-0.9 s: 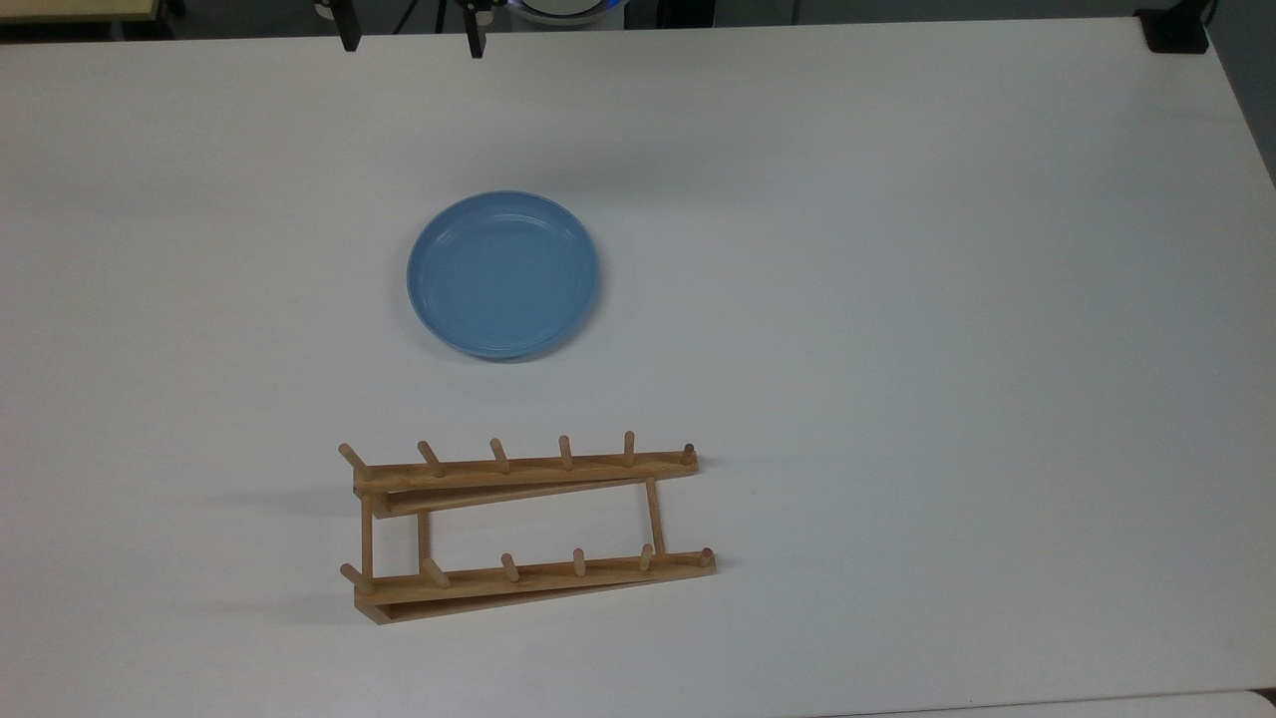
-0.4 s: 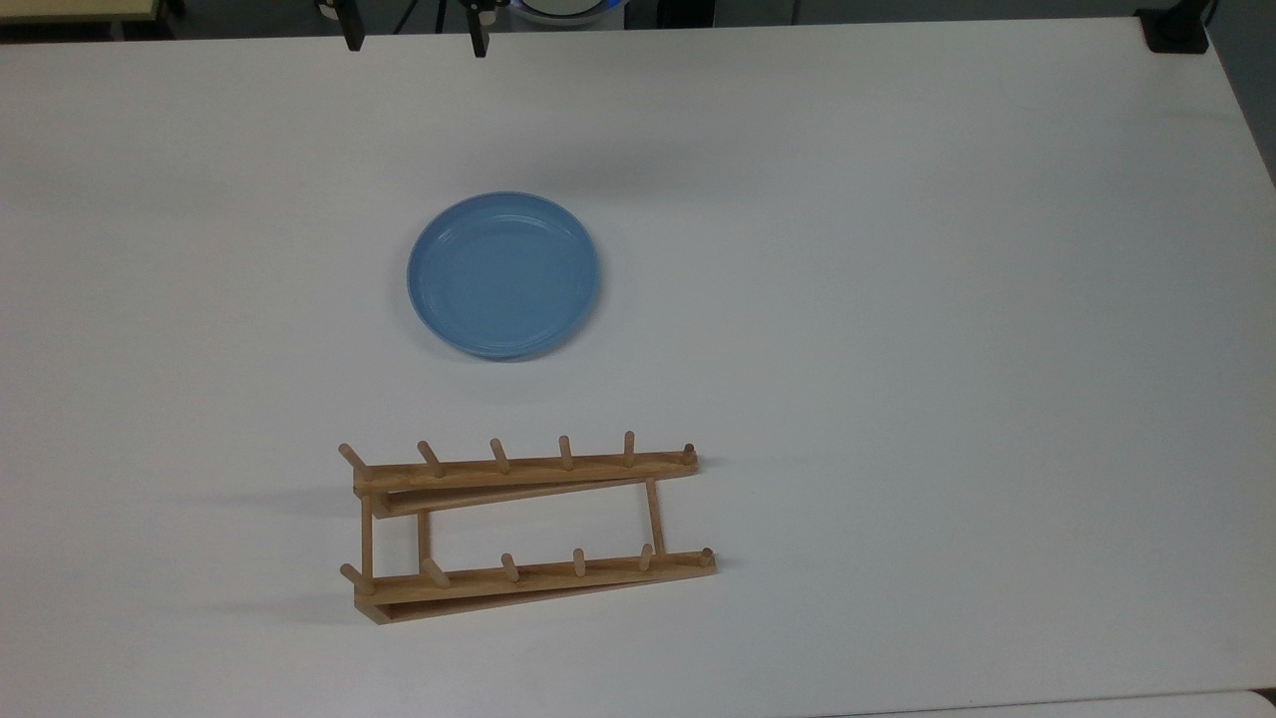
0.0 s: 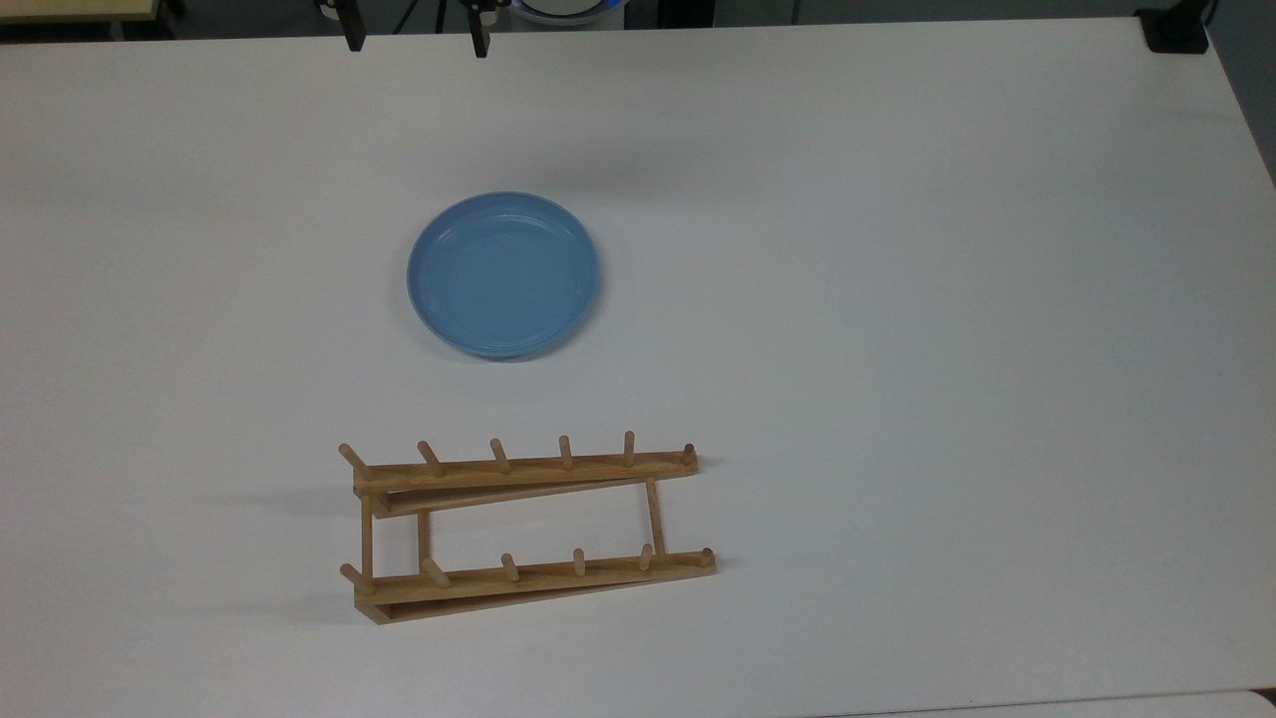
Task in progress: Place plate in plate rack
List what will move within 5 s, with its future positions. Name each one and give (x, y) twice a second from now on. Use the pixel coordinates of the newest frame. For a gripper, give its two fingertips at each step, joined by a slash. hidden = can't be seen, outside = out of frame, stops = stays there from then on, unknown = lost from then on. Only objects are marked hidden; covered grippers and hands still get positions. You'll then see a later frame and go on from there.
blue plate: (502, 275) (502, 275) (502, 275) (502, 275) (502, 275) (504, 277) (508, 292) (493, 294) (438, 285) (368, 304) (348, 348)
black two-finger gripper: (355, 48)/(481, 54) (357, 44)/(482, 48) (324, 97)/(441, 94) (311, 184)/(417, 177) (341, 260)/(435, 262) (391, 276)/(458, 286) (411, 279)/(439, 285) (387, 269)/(401, 272) (315, 248)/(332, 254) (240, 257)/(255, 250) (231, 281)/(245, 268)

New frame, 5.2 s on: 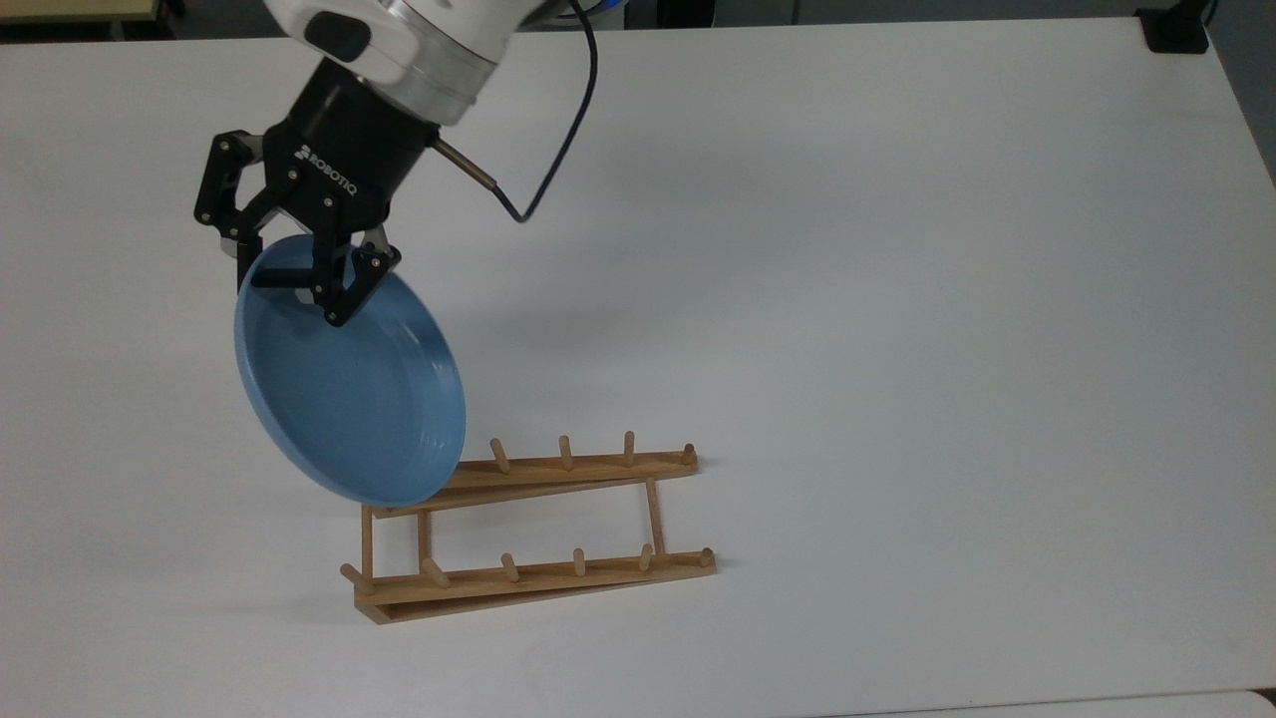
blue plate: (351, 369) (323, 389) (289, 395) (296, 434) (335, 472) (358, 507) (365, 542) (367, 505) stops
black two-finger gripper: (241, 291)/(255, 279) (215, 307)/(233, 297) (179, 307)/(201, 295) (198, 357)/(224, 343) (251, 402)/(282, 388) (279, 428)/(315, 430) (283, 443)/(321, 474) (255, 391)/(354, 488) (302, 260)/(404, 355) (429, 82)/(531, 149) (482, 4)/(596, 28)

